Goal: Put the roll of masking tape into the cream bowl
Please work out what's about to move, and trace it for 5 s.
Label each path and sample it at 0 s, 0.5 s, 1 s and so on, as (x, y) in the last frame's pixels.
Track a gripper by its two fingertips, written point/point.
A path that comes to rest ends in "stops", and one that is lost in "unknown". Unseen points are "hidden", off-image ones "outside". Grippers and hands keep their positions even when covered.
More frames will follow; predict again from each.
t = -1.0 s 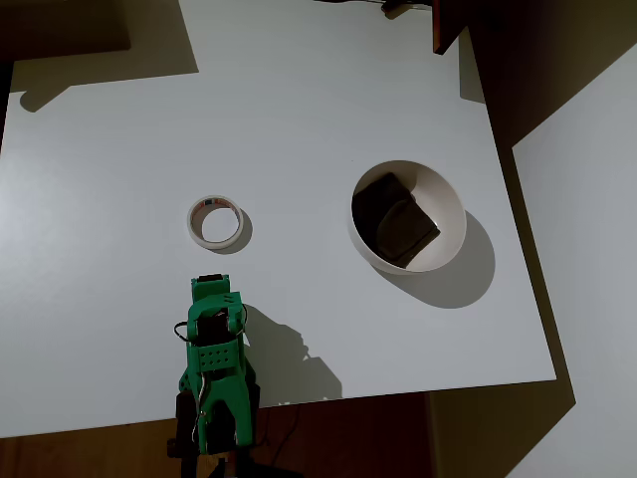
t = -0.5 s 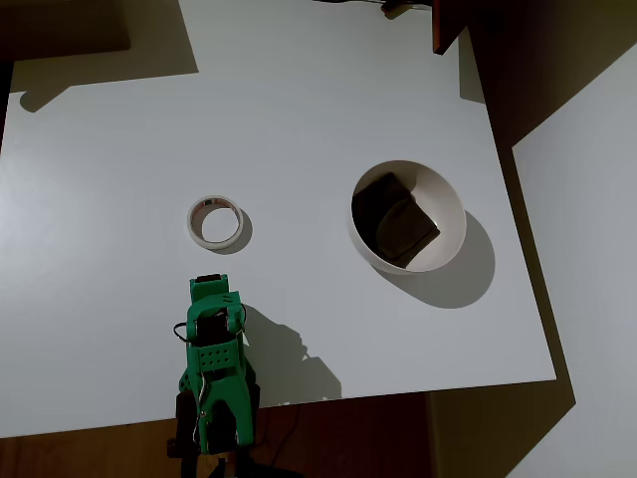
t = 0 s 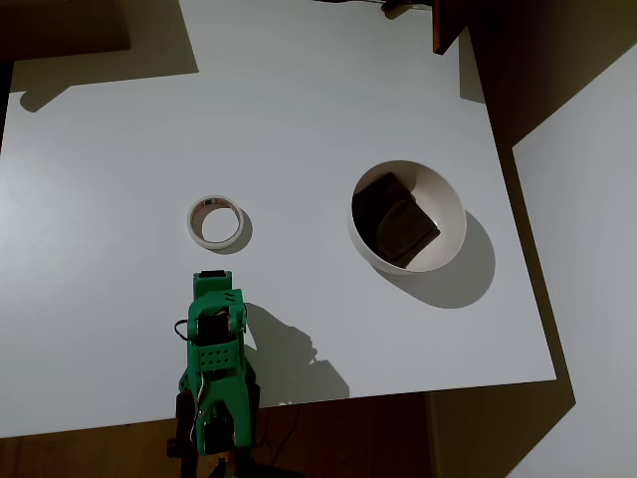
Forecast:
roll of masking tape: (215, 222) (215, 222) (215, 222) (215, 222) (215, 222) (215, 222) (217, 218) (219, 214) (238, 211) (321, 213) (398, 190)
gripper: (214, 279)/(214, 279) (216, 266)/(216, 266) (226, 249)/(229, 232) (224, 244)/(228, 221) (217, 252)/(220, 232) (215, 255)/(216, 241) (213, 252)/(213, 248) (200, 227)/(200, 223) (230, 242)/(231, 239) (304, 232)/(307, 229) (377, 209)/(380, 206)

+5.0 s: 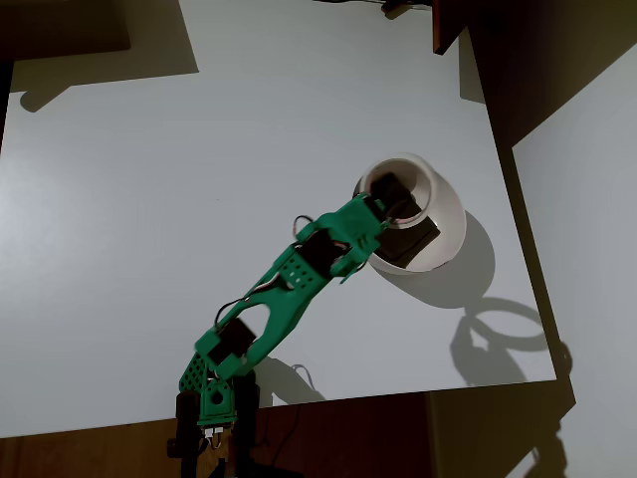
roll of masking tape: (398, 190) (417, 207) (420, 217) (411, 222) (402, 228) stops
gripper: (377, 209)/(380, 206) (409, 220)/(413, 218) (402, 227)/(406, 225) (402, 223)/(407, 220) (362, 185)/(362, 185) (246, 161)/(246, 161) (196, 220)/(196, 220) (204, 253)/(204, 253) (209, 277)/(209, 277) (211, 284)/(211, 283) (211, 284)/(211, 284)

